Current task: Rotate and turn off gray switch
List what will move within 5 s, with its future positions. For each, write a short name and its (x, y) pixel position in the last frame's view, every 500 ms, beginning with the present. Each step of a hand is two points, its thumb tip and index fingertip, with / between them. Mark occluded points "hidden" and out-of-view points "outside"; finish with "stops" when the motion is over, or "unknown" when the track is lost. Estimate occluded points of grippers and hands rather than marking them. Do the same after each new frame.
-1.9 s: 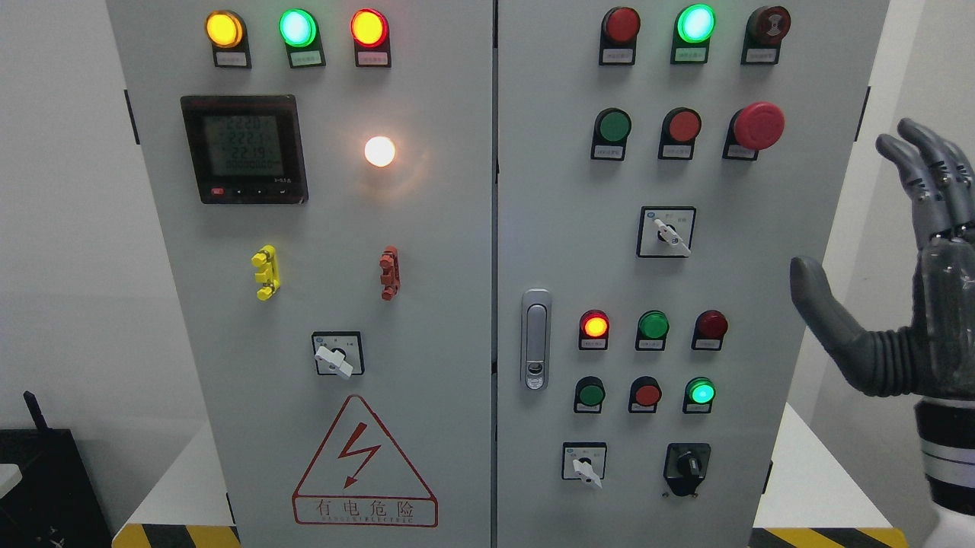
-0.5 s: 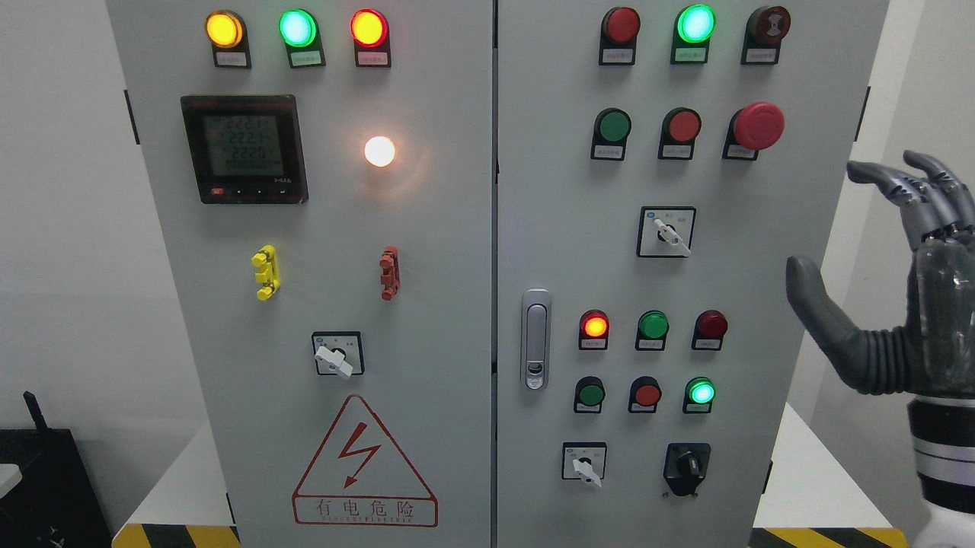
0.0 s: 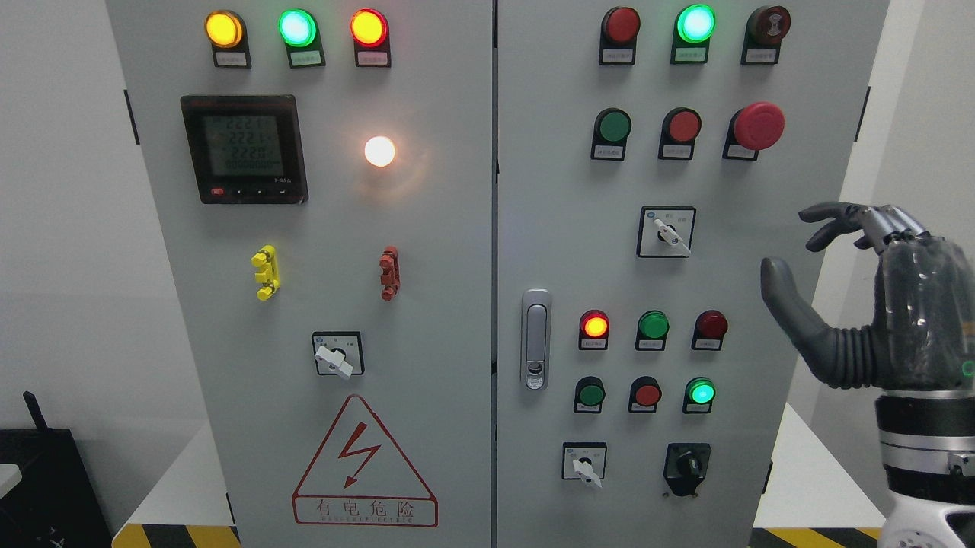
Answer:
gray five-fingered robot hand: (771, 262)/(803, 215) (730, 263)/(759, 234) (712, 258)/(743, 235) (695, 252)/(728, 236) (679, 246)/(715, 236) (672, 238)/(710, 234) (665, 236)/(704, 236) (658, 244)/(696, 242) (647, 243)/(686, 242) (639, 241)/(678, 241) (639, 238)/(677, 241)

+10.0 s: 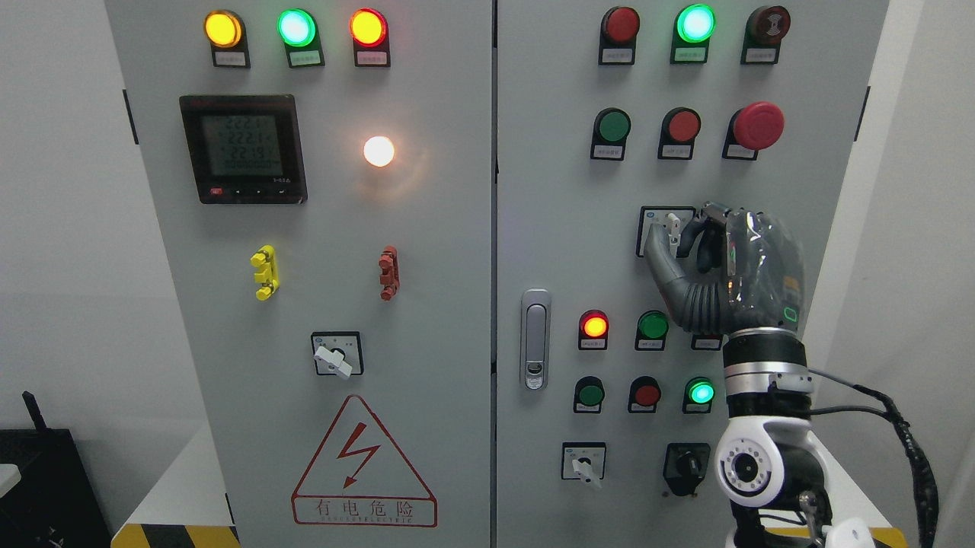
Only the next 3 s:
gray five-fingered robot hand: (655, 228)/(679, 253) (655, 227)/(681, 253) (663, 232)/(691, 256) (671, 237)/(701, 260) (679, 250)/(709, 263) (686, 298)/(711, 262) (693, 345)/(713, 261)

